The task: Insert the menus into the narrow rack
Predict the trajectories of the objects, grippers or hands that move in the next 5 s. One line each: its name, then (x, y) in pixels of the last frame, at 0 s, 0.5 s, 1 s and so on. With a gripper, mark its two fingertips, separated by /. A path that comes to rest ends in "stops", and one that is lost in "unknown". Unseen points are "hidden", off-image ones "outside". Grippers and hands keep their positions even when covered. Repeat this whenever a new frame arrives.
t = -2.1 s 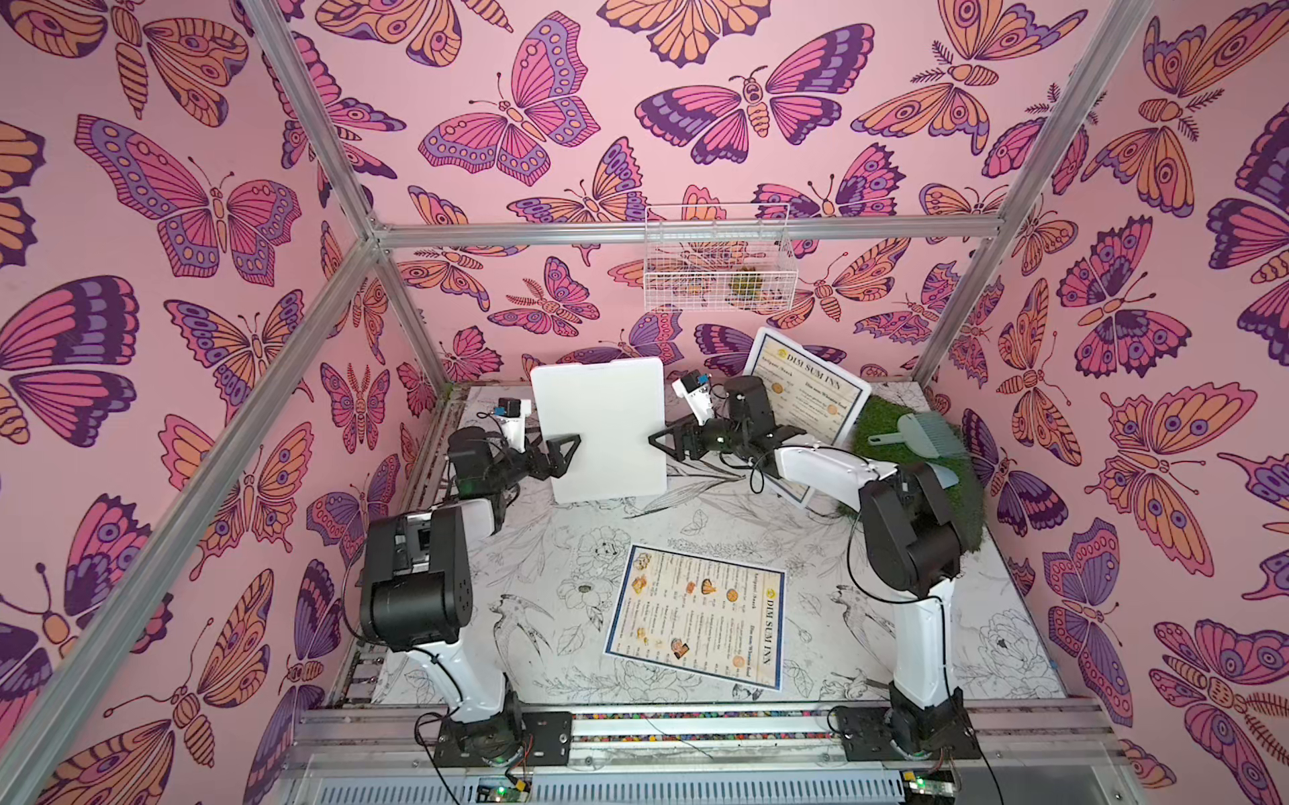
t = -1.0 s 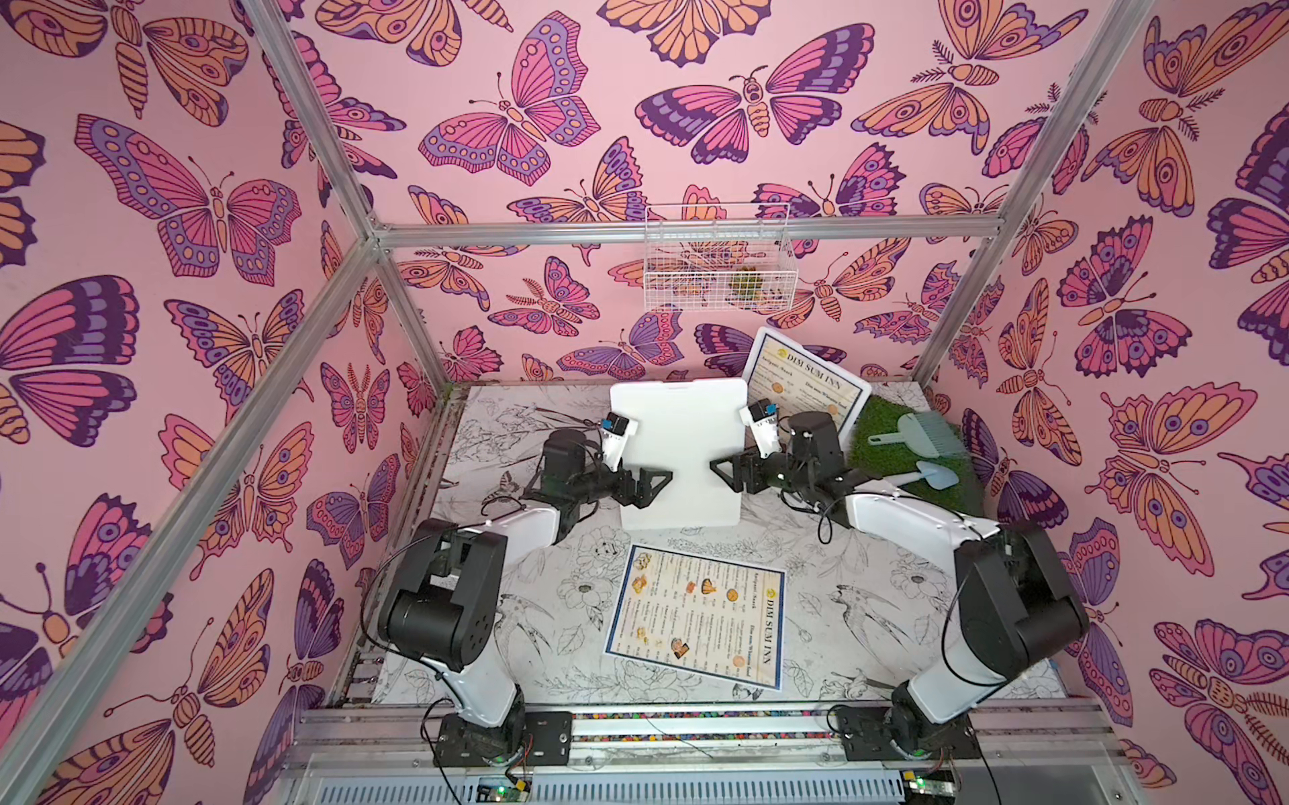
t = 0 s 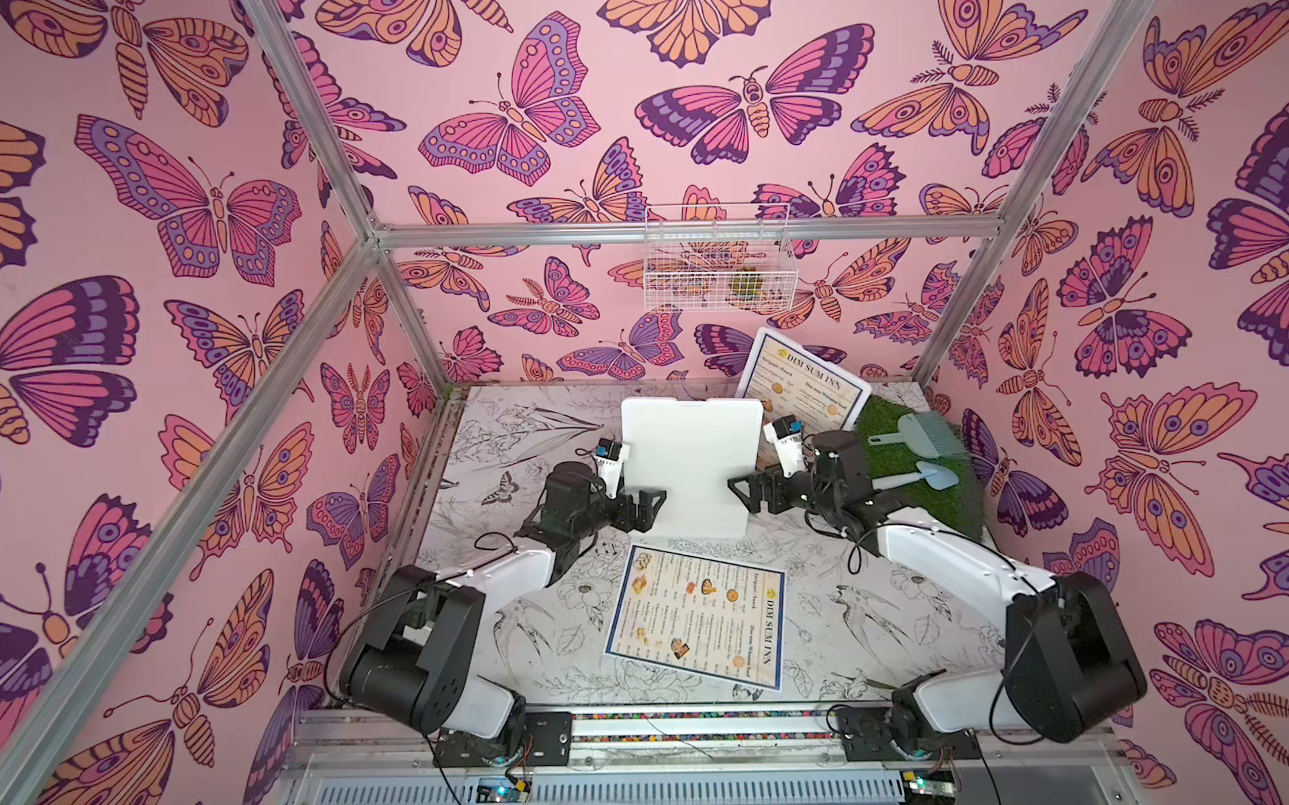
blue-bordered menu sheet: (697, 614) (697, 614) (697, 614) (697, 614) (703, 614) (710, 607) (713, 594) (721, 590) (730, 591) stops
robot's left gripper: (627, 481)/(665, 494) (600, 519)/(646, 516) (590, 590)/(638, 579) (605, 599)/(651, 591) (624, 599)/(666, 593) (634, 601)/(675, 596) (644, 602)/(683, 598) (661, 599)/(700, 600) (674, 598)/(713, 601) (658, 592)/(700, 595) (647, 523)/(690, 543)
robot's right gripper: (730, 483)/(766, 471) (764, 512)/(804, 510) (794, 571)/(824, 586) (782, 604)/(808, 624) (778, 614)/(803, 632) (761, 605)/(786, 623) (749, 595)/(776, 613) (743, 587)/(767, 605) (737, 590)/(759, 605) (742, 595)/(757, 604) (738, 585)/(748, 588)

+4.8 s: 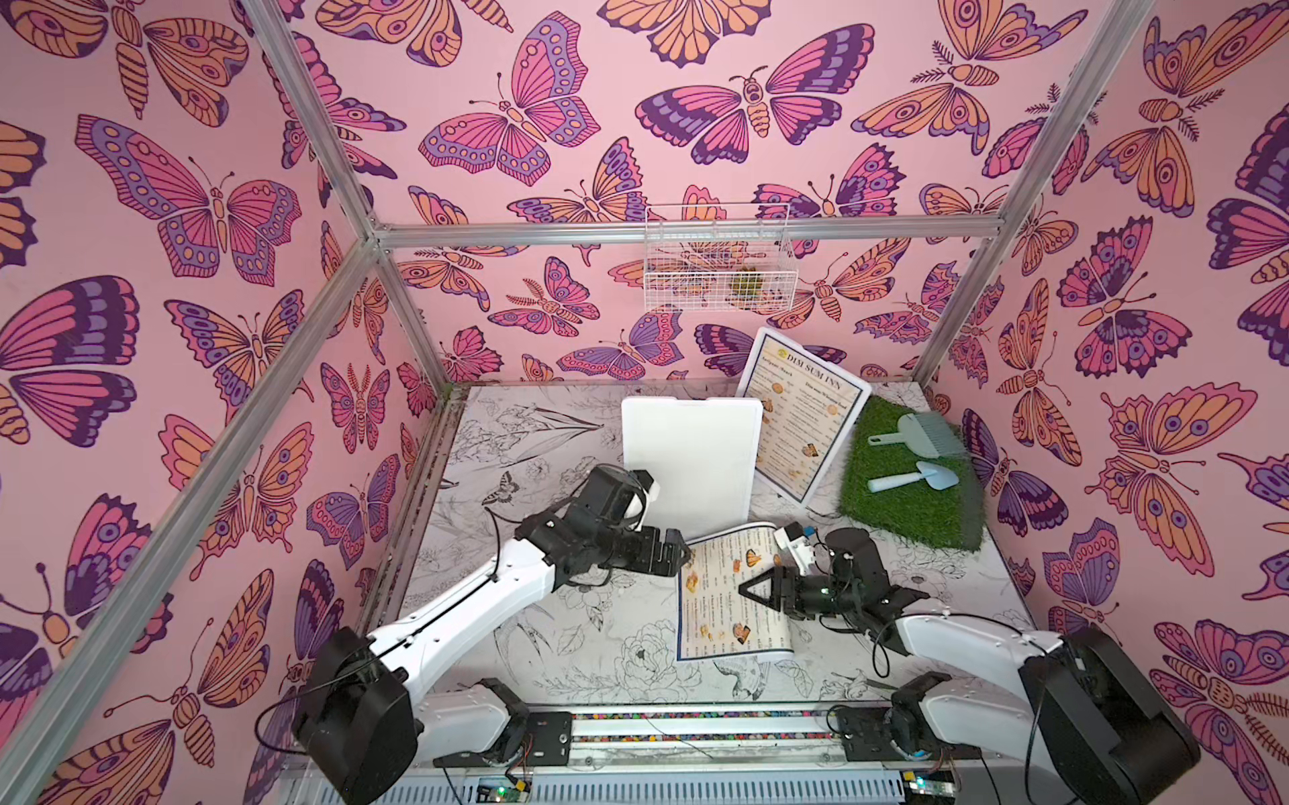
blue-bordered menu sheet: (735, 592) (738, 574) (726, 575) (721, 579) (711, 588) (709, 585) (699, 574) (665, 504) (664, 417) (673, 347) (681, 330)
robot's left gripper: (643, 549)/(689, 555) (670, 516)/(702, 548) (694, 490)/(716, 521) (712, 511)/(721, 527) (715, 523)/(719, 532) (715, 526)/(716, 530) (705, 523)/(706, 523) (665, 473)/(666, 474) (643, 411)/(644, 412) (615, 358)/(617, 359) (605, 357)/(607, 358)
robot's right gripper: (740, 590)/(753, 597) (734, 574)/(742, 573) (727, 576)/(731, 571) (726, 575)/(729, 569) (725, 579)/(729, 573) (725, 579)/(728, 573) (730, 558)/(748, 544) (772, 500)/(813, 487) (760, 471)/(801, 459) (741, 389)/(766, 366) (714, 357)/(716, 322)

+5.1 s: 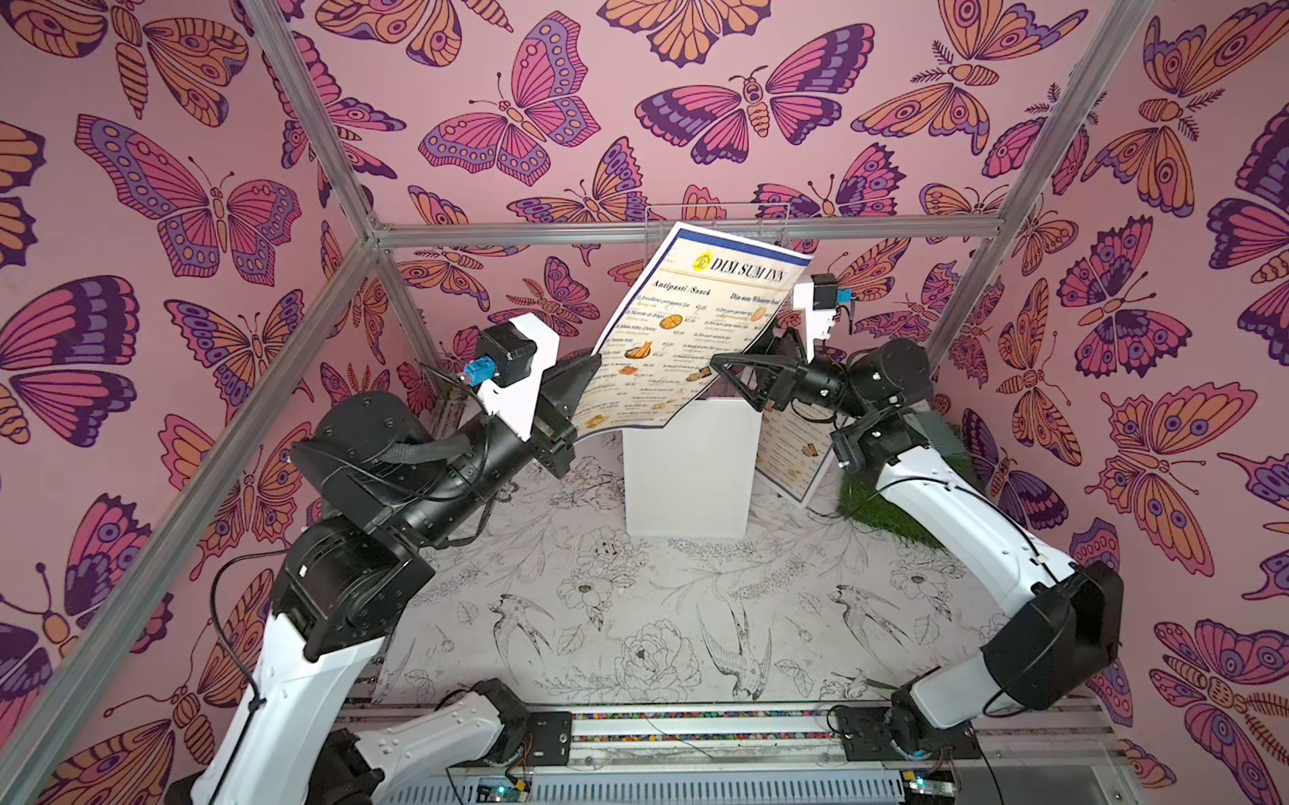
blue-bordered menu sheet: (683, 332) (691, 328) (692, 310) (700, 314) (710, 321) (703, 343) (701, 334) (699, 332) (703, 338) (703, 336) (701, 308)
robot's left gripper: (601, 356)/(603, 358) (600, 354)/(602, 355) (597, 344)/(598, 345) (604, 343)/(606, 344) (608, 344)/(630, 357) (633, 337)/(650, 347) (642, 328)/(652, 338) (645, 339)/(653, 348) (649, 345)/(654, 351) (651, 348)/(652, 349) (654, 327)/(654, 328)
robot's right gripper: (714, 359)/(714, 325) (739, 346)/(736, 317) (747, 340)/(742, 319) (746, 340)/(744, 328) (757, 342)/(757, 340) (760, 346)/(761, 345) (747, 332)/(747, 331) (753, 334)/(753, 333) (756, 339)/(756, 337) (759, 342)/(764, 333) (762, 354)/(768, 341)

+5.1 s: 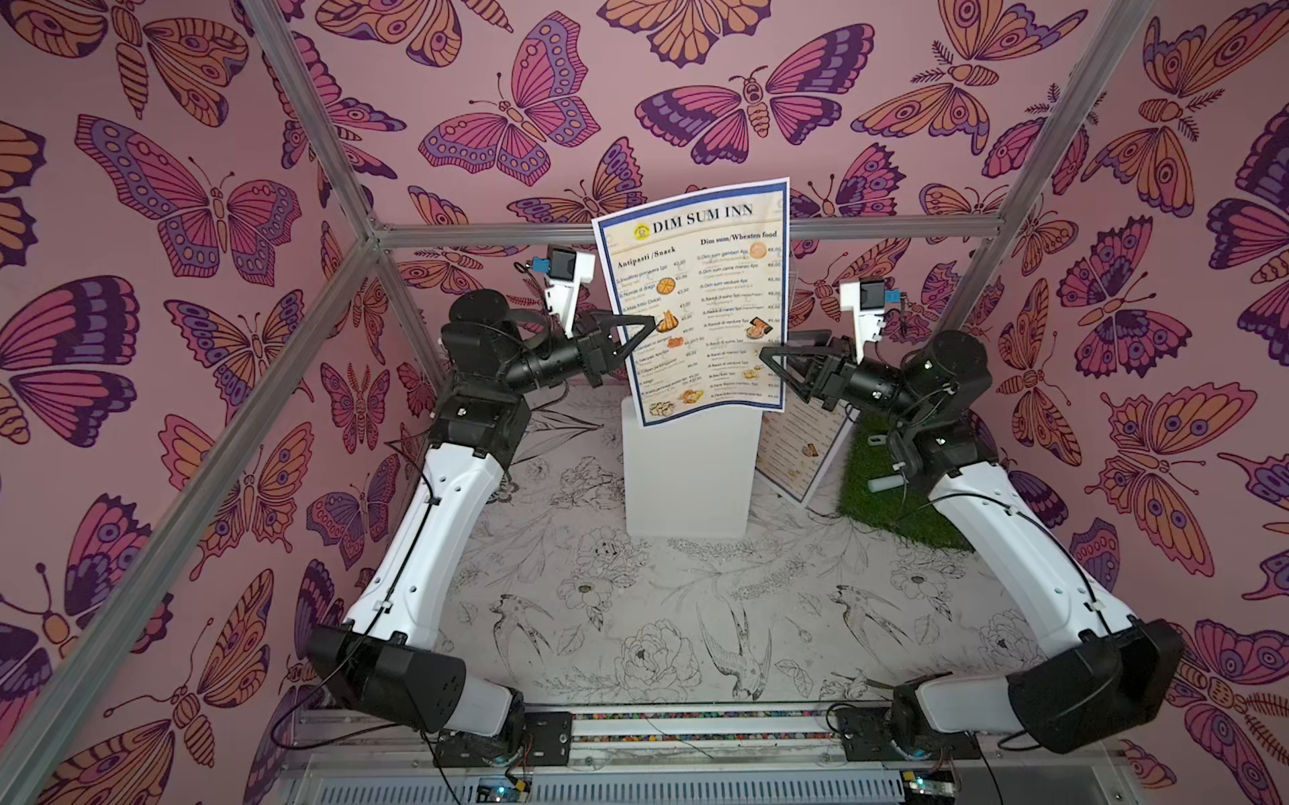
blue-bordered menu sheet: (701, 302) (704, 292) (707, 282) (709, 272) (711, 262) (714, 274) (717, 282) (720, 281) (719, 288) (714, 293) (706, 294)
robot's left gripper: (655, 322)/(656, 322) (660, 308)/(661, 309) (666, 295)/(667, 295) (672, 283)/(673, 284) (674, 280)/(675, 280) (680, 287)/(680, 287) (682, 295)/(682, 295) (685, 292)/(685, 292) (687, 300)/(687, 300) (684, 301)/(684, 301) (675, 309)/(675, 309)

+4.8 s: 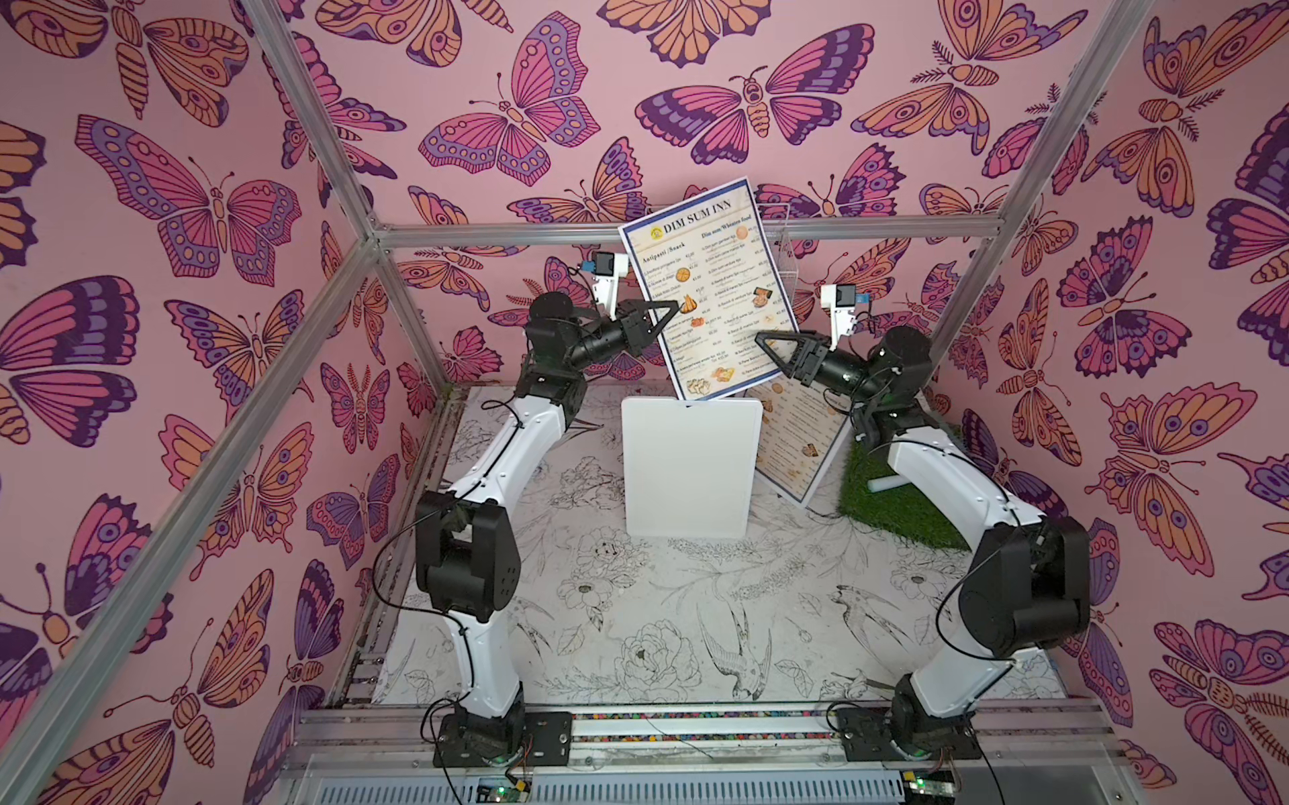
blue-bordered menu sheet: (709, 292) (701, 298) (690, 300) (683, 303) (684, 306) (682, 307) (681, 309) (679, 318) (680, 330) (684, 336) (688, 344)
robot's left gripper: (679, 305)/(679, 305) (667, 311)/(667, 311) (655, 311)/(656, 311) (649, 315)/(650, 316) (648, 320)/(649, 321) (644, 319)/(645, 320) (642, 319)/(642, 319) (642, 323)/(642, 323) (643, 327)/(643, 327) (648, 331)/(649, 331) (653, 345)/(653, 345)

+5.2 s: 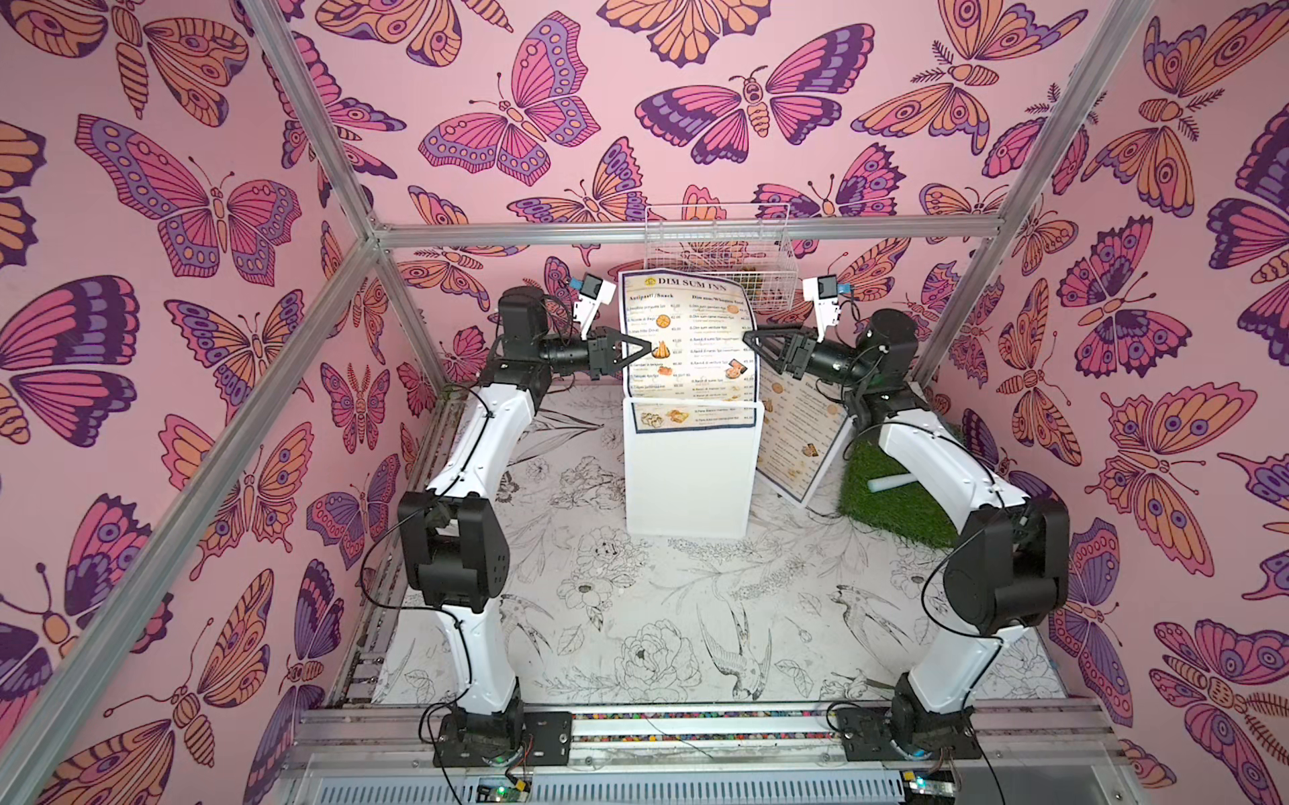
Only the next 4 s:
blue-bordered menu sheet: (689, 348) (690, 344) (697, 351) (696, 377) (693, 427) (691, 467) stops
robot's left gripper: (653, 347)/(653, 348) (653, 336)/(654, 337) (658, 346)/(662, 351) (656, 348)/(662, 356) (645, 339)/(654, 350) (643, 353)/(655, 364) (526, 424)/(579, 428) (503, 506)/(553, 505) (498, 499)/(547, 496)
robot's right gripper: (745, 336)/(752, 330) (745, 337)/(752, 331) (744, 337)/(752, 331) (744, 338)/(752, 332) (750, 343)/(755, 336) (749, 355)/(762, 348) (799, 421)/(846, 412) (839, 502)/(891, 505) (833, 492)/(881, 494)

